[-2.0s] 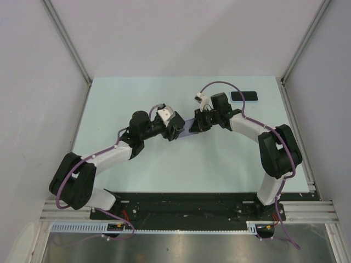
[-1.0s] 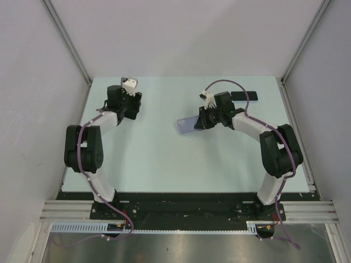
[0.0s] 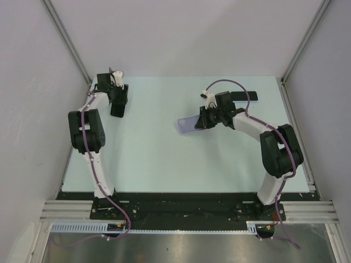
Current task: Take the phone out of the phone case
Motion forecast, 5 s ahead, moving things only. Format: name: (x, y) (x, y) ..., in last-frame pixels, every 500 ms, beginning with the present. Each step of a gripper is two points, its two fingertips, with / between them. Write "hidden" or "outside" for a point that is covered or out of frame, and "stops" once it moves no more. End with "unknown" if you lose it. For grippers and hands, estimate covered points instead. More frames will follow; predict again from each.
lavender phone case: (190, 124) (190, 124) (190, 124) (190, 124) (190, 124) (190, 124) (190, 123) (188, 125) (179, 137) (176, 146) (176, 147)
robot's left gripper: (115, 99)/(127, 100) (112, 99)/(124, 100) (112, 102)/(123, 103) (110, 103)/(122, 104) (108, 101)/(122, 104) (108, 105)/(124, 107) (109, 108)/(124, 110) (111, 100)/(126, 102) (150, 107)/(158, 119) (171, 123)/(172, 137) (177, 138)/(176, 149)
robot's right gripper: (196, 127)/(197, 126) (196, 127)/(197, 126) (196, 126)/(196, 126) (196, 126)/(196, 126) (196, 126)/(196, 126) (195, 126)/(196, 126) (196, 125)/(196, 125) (194, 126)/(195, 126) (185, 139)/(185, 138) (183, 146)/(183, 145) (183, 147)/(183, 147)

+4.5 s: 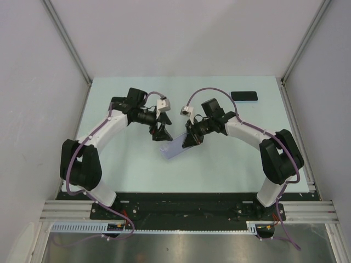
lavender phone case: (175, 146) (176, 147) (176, 147) (175, 146) (171, 139) (159, 121) (149, 108) (143, 105) stops
robot's left gripper: (172, 125)/(173, 139) (177, 139)/(176, 149) (177, 145)/(177, 147) (178, 145)/(178, 146) (170, 137)/(171, 138) (157, 119)/(157, 119) (147, 105)/(147, 105) (138, 104)/(140, 103) (136, 105)/(141, 104) (135, 101)/(141, 100) (135, 98)/(149, 98)
robot's right gripper: (183, 146)/(183, 145) (183, 147)/(183, 147) (183, 148)/(183, 147) (184, 148)/(186, 144) (190, 133)/(196, 126) (190, 130)/(198, 124) (190, 130)/(198, 124) (190, 131)/(198, 124) (189, 131)/(197, 124) (189, 131)/(198, 124) (197, 125)/(208, 118)

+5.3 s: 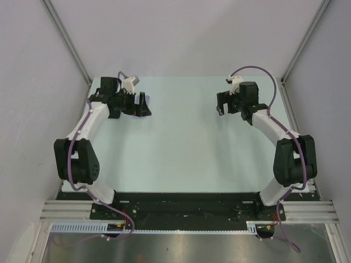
black phone in light blue case: hidden (244, 96) (244, 96) (243, 96) (235, 96) (229, 96) (229, 96) (229, 96) (228, 96) (225, 99) (220, 102)
robot's left gripper: (138, 110)/(151, 113) (133, 125)/(146, 133) (135, 130)/(147, 139) stops
robot's right gripper: (218, 108)/(234, 103) (240, 92)/(257, 94) (250, 87)/(264, 94) (247, 89)/(260, 98) (233, 93)/(246, 101) (234, 93)/(249, 98) (235, 83)/(251, 86) (237, 87)/(253, 87) (230, 89)/(245, 88) (226, 91)/(241, 90) (222, 98)/(237, 94)

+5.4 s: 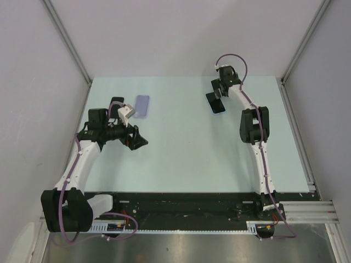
black phone in light blue case: (216, 103) (209, 105) (202, 107) (197, 108) stops
robot's right gripper: (221, 96)/(236, 91) (206, 99)/(219, 91) (203, 99)/(216, 91) (204, 100)/(217, 95) (191, 108)/(204, 103) (192, 112)/(204, 106) (192, 114)/(204, 107) (194, 116)/(197, 113) (194, 117)/(203, 110) (193, 104)/(206, 96) (192, 108)/(204, 103)

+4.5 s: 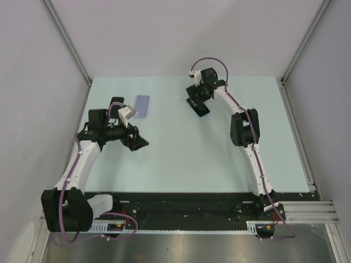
black phone in light blue case: (198, 107) (197, 107) (197, 107) (196, 108) (202, 123) (204, 126) (204, 127) (204, 127) (204, 127) (204, 132) (202, 131)
robot's left gripper: (139, 132)/(148, 142) (139, 132)/(148, 143) (139, 132)/(148, 143) (139, 132)/(148, 143) (139, 133)/(149, 143) (139, 133)/(149, 143) (139, 133)/(149, 143) (139, 133)/(149, 143) (137, 130)/(147, 140) (143, 126)/(151, 132) (156, 126)/(163, 130)
robot's right gripper: (193, 104)/(205, 97) (192, 108)/(204, 103) (193, 113)/(204, 105) (195, 114)/(203, 107) (202, 130)/(208, 121) (205, 135)/(209, 124) (203, 135)/(209, 124) (203, 134)/(208, 123) (203, 134)/(208, 123) (203, 137)/(208, 127) (201, 138)/(207, 127)

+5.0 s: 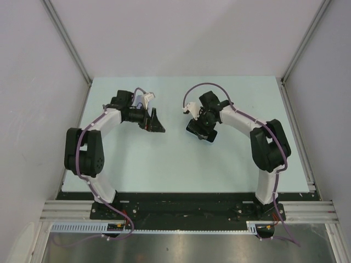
black phone in light blue case: (201, 131) (196, 130) (183, 130) (178, 131) (176, 133) (176, 133) (175, 133) (177, 132) (180, 128) (182, 120) (188, 109)
robot's left gripper: (158, 127)/(165, 130) (166, 125)/(172, 127) (172, 127)/(178, 128) (177, 130)/(181, 131) (179, 130)/(182, 131) (180, 131)/(181, 131) (181, 131)/(181, 131) (180, 132)/(181, 132) (178, 131)/(179, 131) (179, 124)/(180, 124) (187, 110)/(188, 111)
robot's right gripper: (200, 138)/(207, 127) (195, 136)/(201, 123) (187, 137)/(193, 123) (184, 134)/(190, 120) (182, 136)/(188, 122) (182, 136)/(187, 122) (182, 136)/(187, 122) (182, 137)/(188, 119) (190, 124)/(200, 107) (207, 112)/(219, 101) (212, 107)/(218, 100)

